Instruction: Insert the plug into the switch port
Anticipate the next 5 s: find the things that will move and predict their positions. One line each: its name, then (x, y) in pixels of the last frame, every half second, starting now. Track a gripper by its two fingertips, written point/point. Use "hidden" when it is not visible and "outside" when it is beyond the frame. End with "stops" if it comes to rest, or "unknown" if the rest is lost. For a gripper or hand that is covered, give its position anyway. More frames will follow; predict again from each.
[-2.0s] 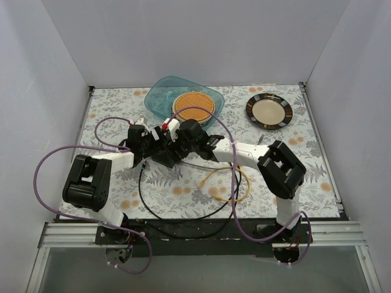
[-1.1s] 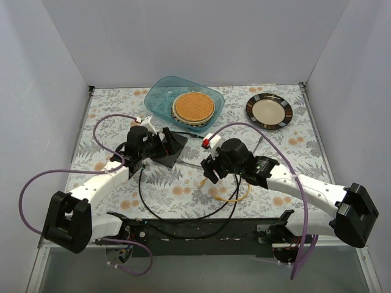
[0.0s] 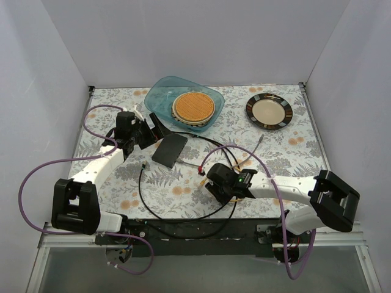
yellow ethernet cable: (227, 184) (228, 183) (225, 174) (225, 172) (224, 172) (223, 173) (223, 173) (222, 168) stops
robot's left gripper: (156, 140)/(171, 132) (158, 140)/(172, 132) (189, 144)/(202, 144) (198, 148)/(207, 151) (198, 145)/(206, 152) (207, 155)/(209, 162) (210, 163)/(211, 165) (211, 156)/(211, 156) (210, 147)/(211, 147) stops
robot's right gripper: (218, 200)/(222, 195) (217, 189)/(217, 189) (210, 169)/(210, 169) (209, 166)/(209, 166) (209, 167)/(209, 167) (207, 171)/(207, 171) (208, 169)/(208, 169) (209, 167)/(216, 155) (211, 154)/(223, 143) (211, 151)/(215, 146) (211, 149)/(211, 149)

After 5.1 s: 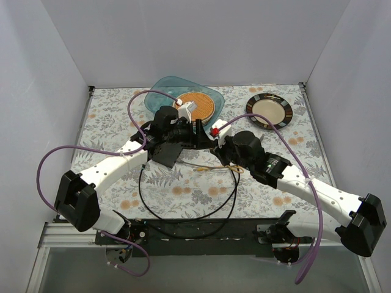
yellow ethernet cable: (222, 165) (222, 165) (215, 168) (210, 162) stops
robot's left gripper: (205, 145)/(214, 145) (180, 138)/(196, 135) (160, 138)/(177, 132) (150, 140)/(166, 132) (153, 143)/(168, 136) (157, 145)/(171, 138) (158, 145)/(172, 138) stops
robot's right gripper: (212, 149)/(212, 149) (212, 150)/(212, 150) (199, 158)/(199, 158) (188, 152)/(188, 152) (188, 157)/(188, 157) stops

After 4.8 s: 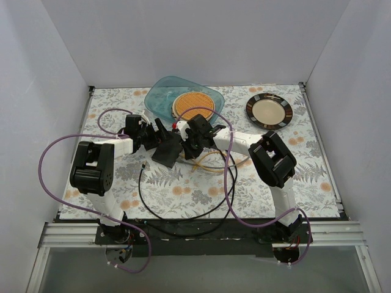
robot's left gripper: (160, 144)/(173, 137) (161, 143)/(173, 137) (160, 143)/(171, 136) (161, 144)/(171, 137) (162, 144)/(173, 138) (162, 144)/(173, 139) (161, 143)/(172, 138) (160, 143)/(171, 138) (156, 149)/(172, 141) (142, 142)/(160, 132) (136, 154)/(151, 148)
robot's right gripper: (186, 157)/(186, 157) (184, 158)/(184, 158) (183, 158)/(183, 158) (183, 158)/(183, 158) (182, 159)/(182, 159) (182, 160)/(182, 160) (180, 158)/(180, 158) (179, 158)/(179, 158) (178, 155)/(188, 146) (184, 157)/(199, 146) (181, 167)/(195, 155)

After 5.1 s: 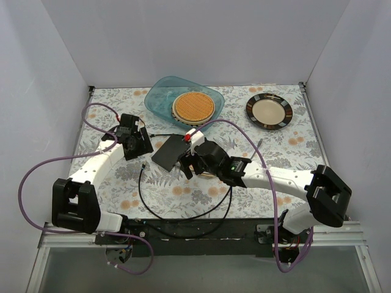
black ethernet cable: (189, 183) (189, 183) (192, 181) (200, 174) (206, 173) (211, 171) (219, 169) (222, 169) stops
robot's left gripper: (137, 156)/(150, 151) (139, 168)/(149, 166) (142, 169)/(144, 168) (154, 149)/(156, 148) (167, 142)/(168, 142) (166, 140)/(169, 138) (162, 133)/(177, 130) (176, 134)/(182, 137) (177, 136)/(183, 138) (183, 139)/(185, 140) (181, 135)/(183, 135)
robot's right gripper: (181, 167)/(195, 155) (182, 168)/(197, 157) (184, 169)/(199, 157) (175, 170)/(189, 157) (162, 162)/(173, 154) (170, 151)/(170, 151) (183, 161)/(183, 161) (183, 165)/(183, 165) (188, 162)/(188, 162) (188, 162)/(188, 162) (186, 152)/(195, 140)

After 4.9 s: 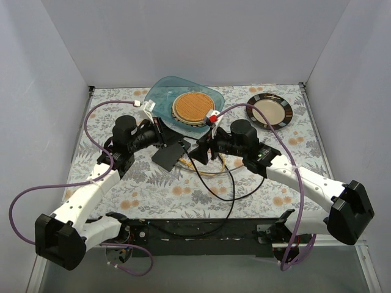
robot's left gripper: (181, 135)/(183, 135) (181, 136)/(183, 136) (177, 135)/(186, 134) (176, 136)/(188, 141) (185, 143)/(188, 148) (187, 145)/(188, 147) (185, 138)/(186, 139) (176, 130)/(177, 129) stops
robot's right gripper: (188, 154)/(196, 142) (179, 150)/(187, 141) (181, 146)/(181, 146) (186, 151)/(186, 151) (186, 156)/(186, 156) (187, 156)/(187, 156) (193, 148)/(200, 135) (182, 150)/(193, 136) (183, 143)/(194, 133) (180, 146)/(188, 137) (180, 142)/(185, 136)

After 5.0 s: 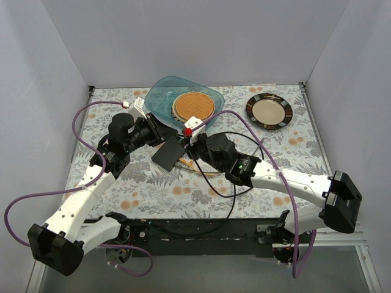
black ethernet cable: (221, 164) (223, 164) (225, 165) stops
robot's left gripper: (175, 131)/(177, 130) (169, 133)/(181, 128) (156, 132)/(175, 125) (151, 136)/(170, 130) (157, 142)/(175, 137) (161, 143)/(178, 139) (164, 142)/(180, 138) stops
robot's right gripper: (180, 141)/(184, 137) (180, 140)/(180, 140) (186, 145)/(186, 145) (193, 154)/(193, 154) (192, 158)/(192, 158) (193, 160)/(193, 160) (194, 162)/(194, 162) (193, 161)/(193, 161) stops

